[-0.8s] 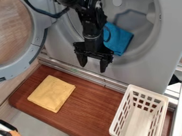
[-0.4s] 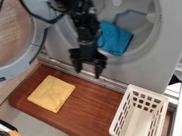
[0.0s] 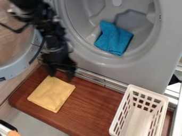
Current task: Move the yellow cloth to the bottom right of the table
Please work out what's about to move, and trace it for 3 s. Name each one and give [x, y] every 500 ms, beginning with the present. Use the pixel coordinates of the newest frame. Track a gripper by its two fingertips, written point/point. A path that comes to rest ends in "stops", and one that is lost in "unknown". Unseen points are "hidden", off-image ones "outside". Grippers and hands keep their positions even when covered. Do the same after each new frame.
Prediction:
yellow cloth: [52, 94] [52, 94] [52, 94] [60, 96] [79, 103] [91, 108] [91, 116]
black gripper: [52, 76]/[70, 81] [49, 81]/[66, 86] [47, 86]/[63, 91] [53, 91]/[69, 94] [71, 97]/[89, 101] [83, 101]/[101, 106] [85, 101]/[104, 105]

